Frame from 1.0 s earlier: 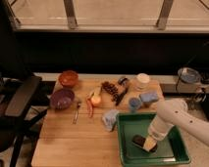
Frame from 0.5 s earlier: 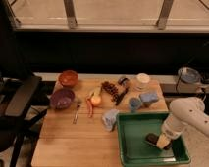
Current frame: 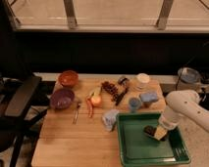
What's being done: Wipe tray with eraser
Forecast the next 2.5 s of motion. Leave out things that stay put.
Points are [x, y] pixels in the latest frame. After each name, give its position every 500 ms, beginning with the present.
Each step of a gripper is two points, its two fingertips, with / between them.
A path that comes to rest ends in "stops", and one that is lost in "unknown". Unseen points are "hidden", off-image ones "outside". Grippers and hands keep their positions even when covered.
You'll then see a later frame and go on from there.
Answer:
black eraser: [156, 133] [149, 139] [153, 143] [154, 136] [145, 139] [152, 143]
robot's right gripper: [158, 134]/[158, 133] [148, 140]/[148, 139] [160, 146]/[161, 145] [160, 135]/[160, 134] [146, 138]/[146, 137] [152, 145]/[153, 144]

